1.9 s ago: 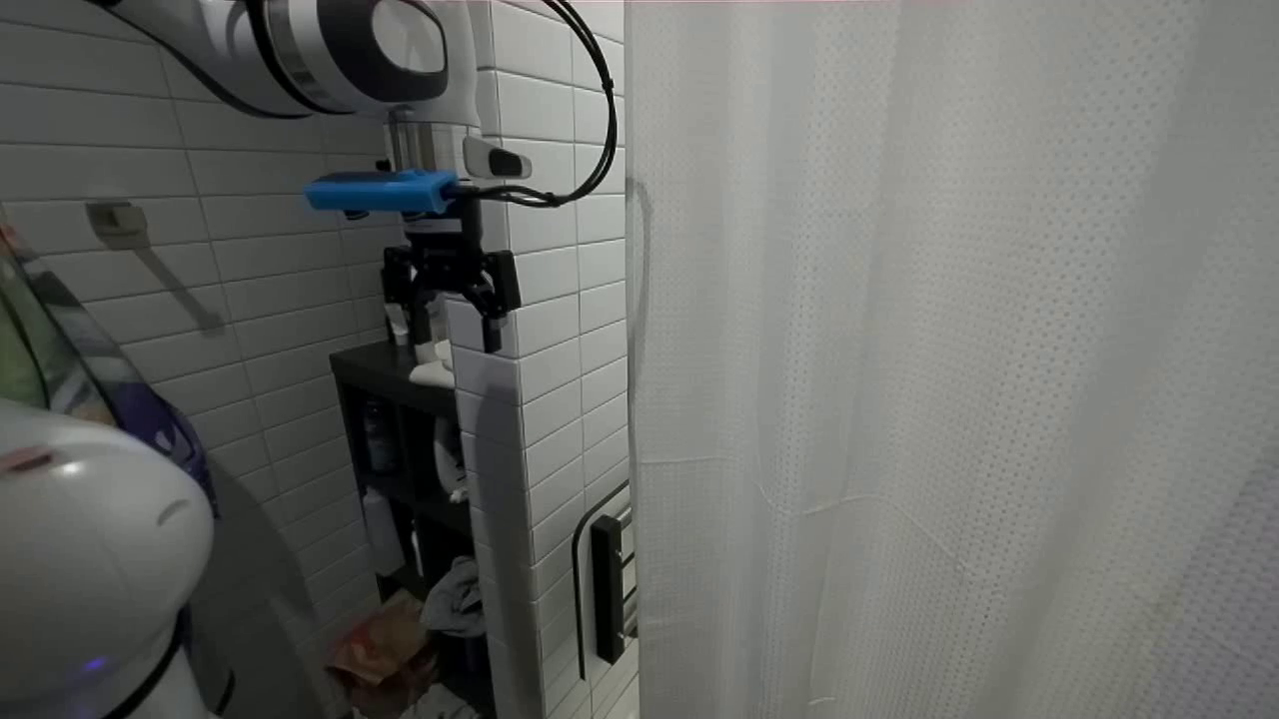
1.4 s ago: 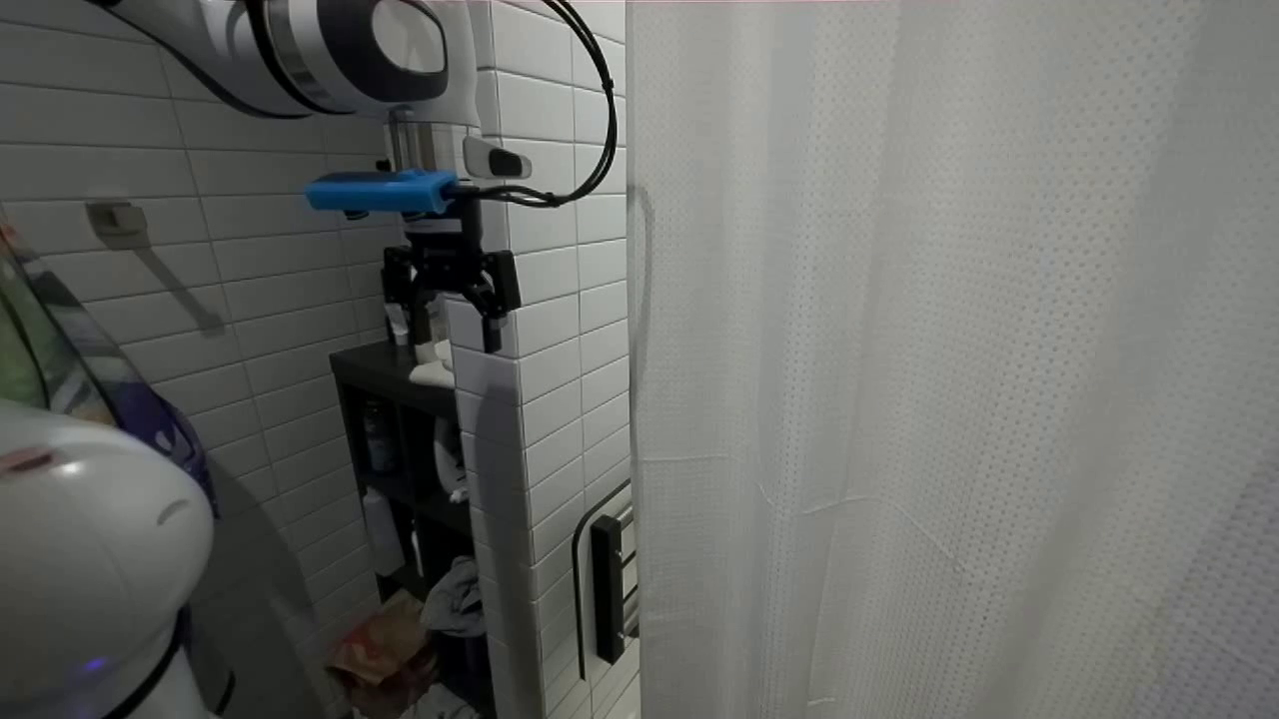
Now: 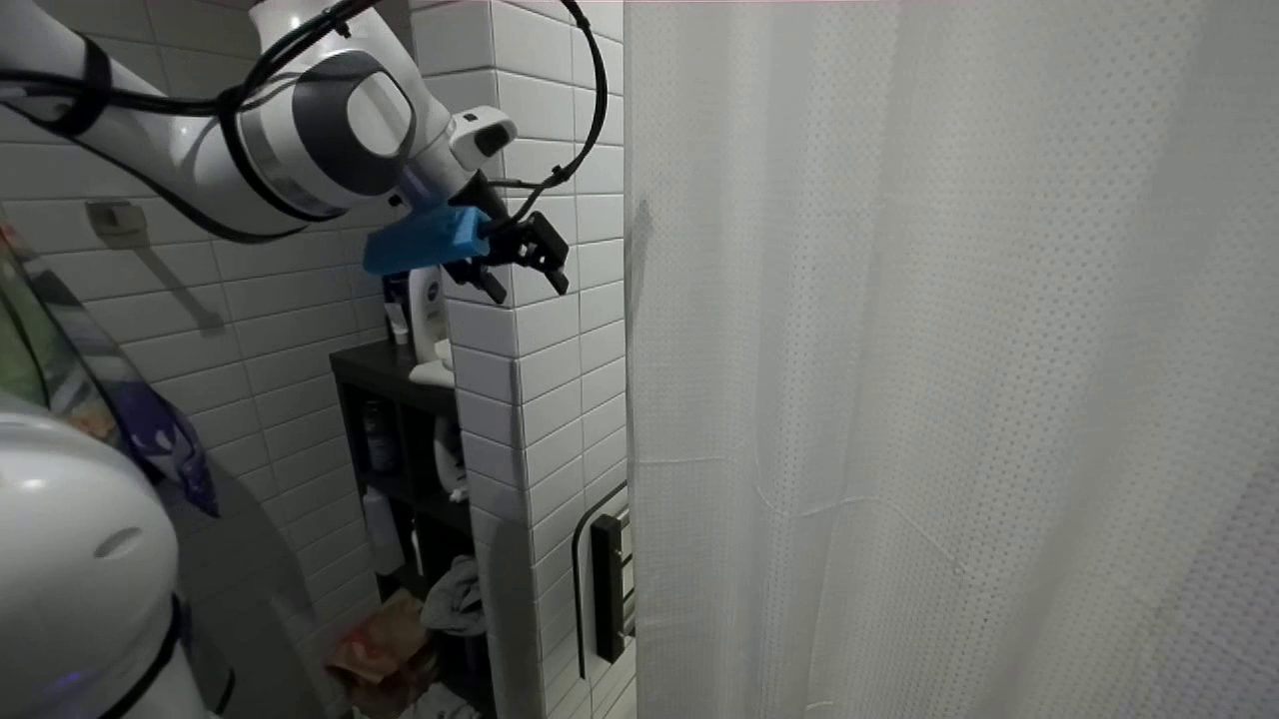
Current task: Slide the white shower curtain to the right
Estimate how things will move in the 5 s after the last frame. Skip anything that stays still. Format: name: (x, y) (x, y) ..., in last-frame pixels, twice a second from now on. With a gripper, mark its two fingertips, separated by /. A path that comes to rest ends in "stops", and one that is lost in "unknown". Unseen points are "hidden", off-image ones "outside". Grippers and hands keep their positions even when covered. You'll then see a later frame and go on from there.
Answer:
gripper: (563, 291)/(506, 301) (588, 275)/(537, 296) (588, 274)/(537, 295) (588, 274)/(537, 295) (581, 256)/(529, 276) (558, 209)/(507, 237) (556, 174)/(507, 211) (540, 166)/(493, 203) (532, 108)/(492, 156) (539, 57)/(511, 120) (576, 67)/(552, 127)

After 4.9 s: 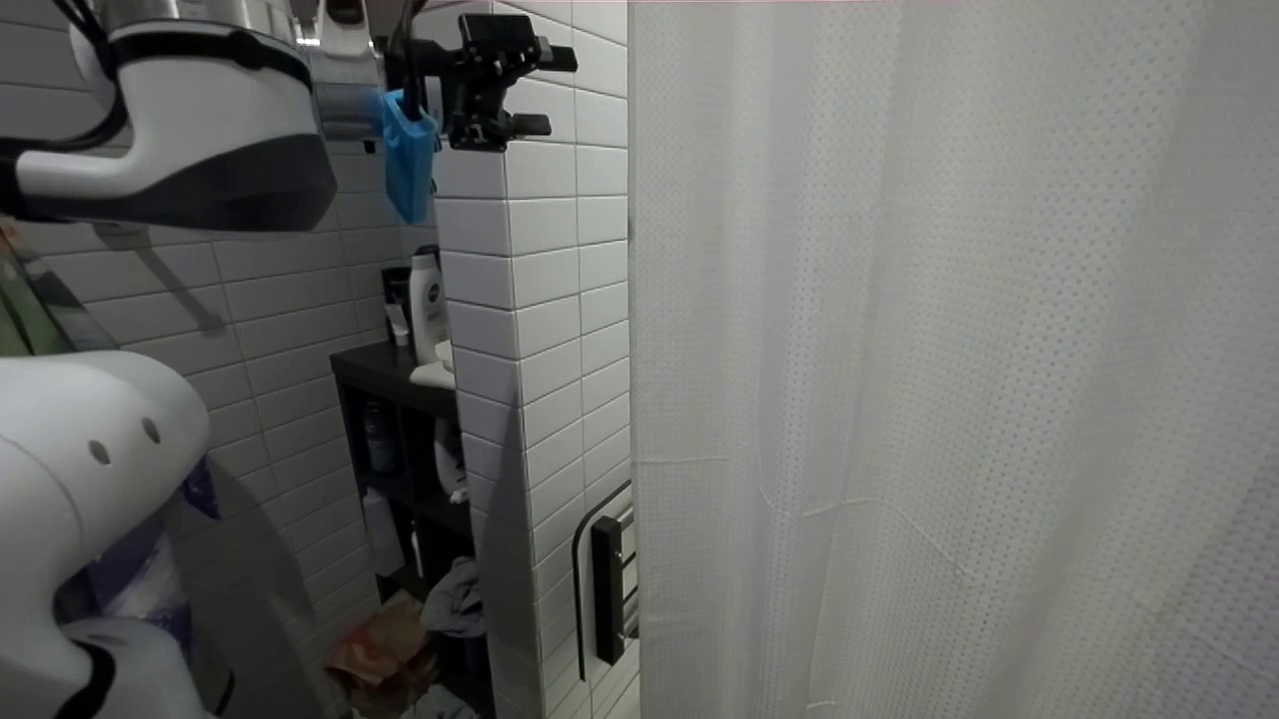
white shower curtain: (955, 359) (955, 359) (955, 359) (955, 359) (955, 359) (955, 359) (962, 359) (972, 359) (979, 360) (997, 364) (1049, 375)
gripper: (574, 65)/(550, 126) (573, 63)/(550, 124) (571, 55)/(543, 115) (570, 67)/(542, 121) (566, 88)/(539, 133) (625, 122)/(602, 163) (696, 150)/(675, 184) (724, 117)/(718, 130) (735, 104)/(735, 105) (797, 96)/(796, 97) (927, 89)/(927, 90)

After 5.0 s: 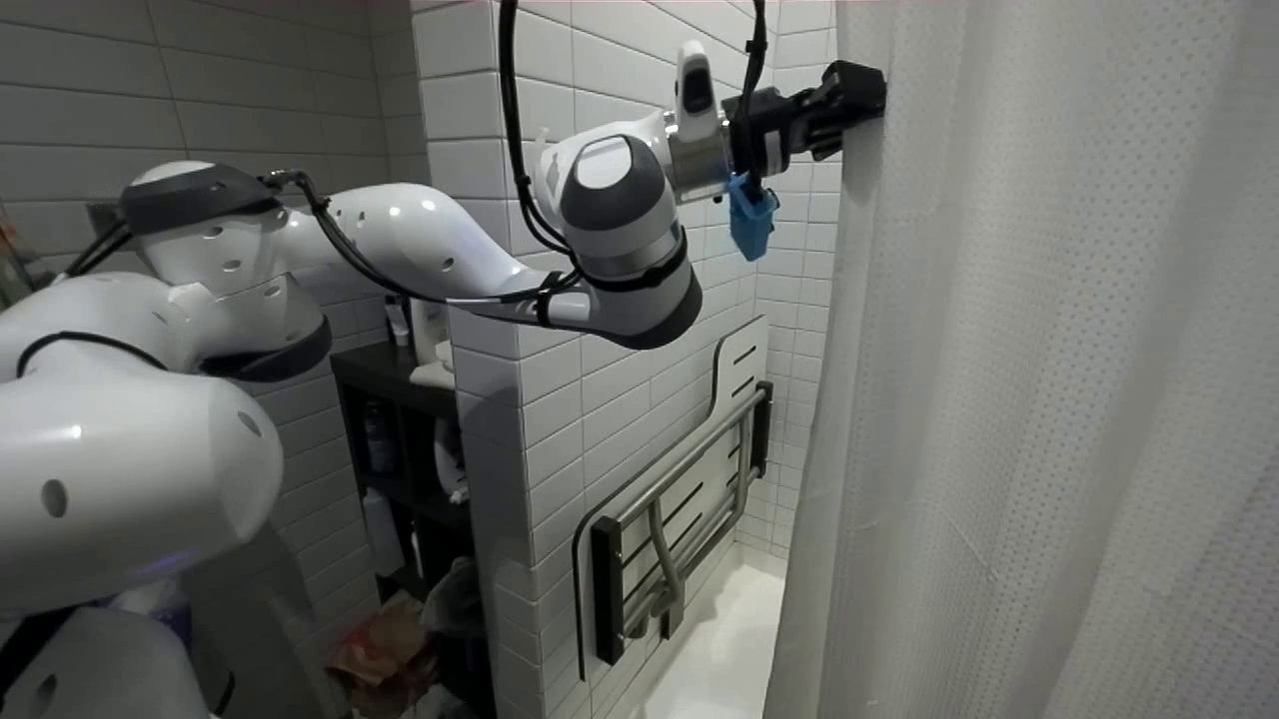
white shower curtain: (1049, 375) (1099, 390) (1130, 395) (1134, 404) (1138, 414) (1145, 419) (1151, 424) (1155, 427) (1157, 429) (1165, 437) (1171, 437)
gripper: (927, 89)/(927, 90) (1076, 66)/(1075, 67) (1175, 49)/(1174, 51) (1206, 42)/(1205, 43) (1265, 26)/(1264, 28) outside outside outside outside outside outside

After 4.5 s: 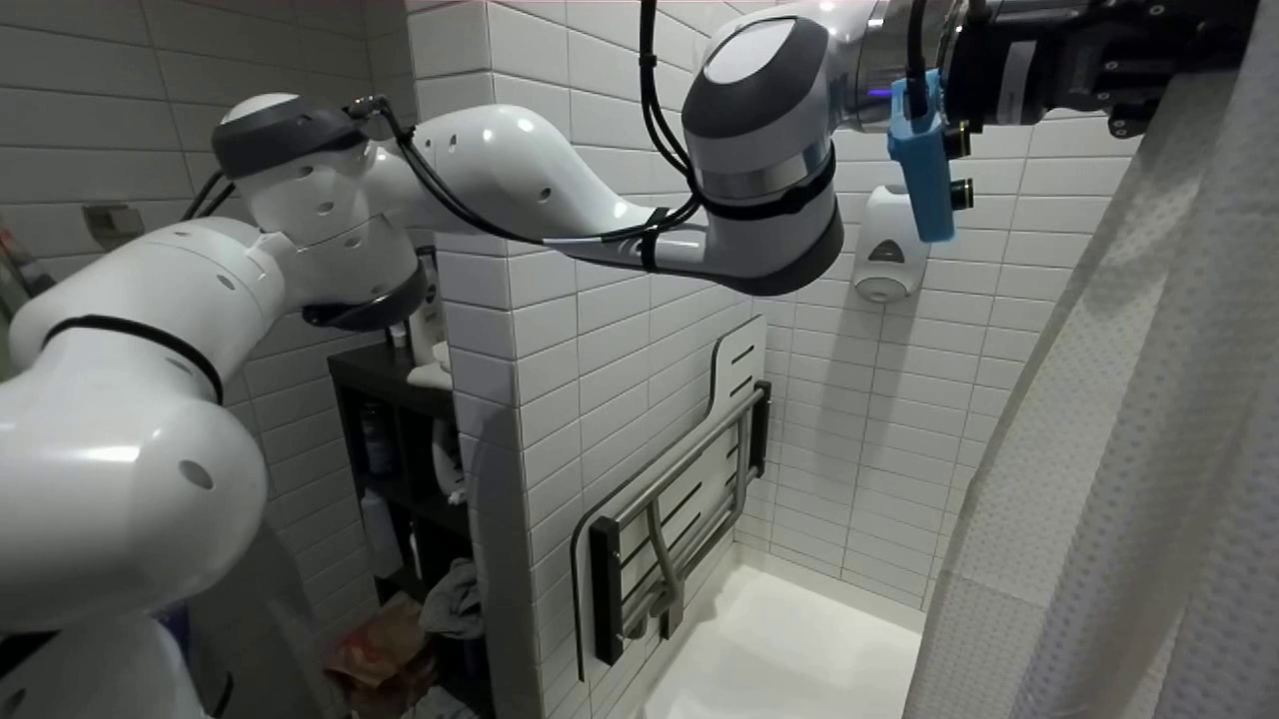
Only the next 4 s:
white shower curtain: (1165, 437) (1171, 437) (1177, 436) (1173, 430) (1148, 415) (1124, 400) (1108, 391) stops
gripper: outside outside (1250, 209)/(1200, 244) (1268, 209)/(1213, 247) (1159, 201)/(1100, 246) (1044, 281)/(996, 306) (965, 342)/(914, 351) (856, 420)/(808, 401) (804, 418)/(746, 388)

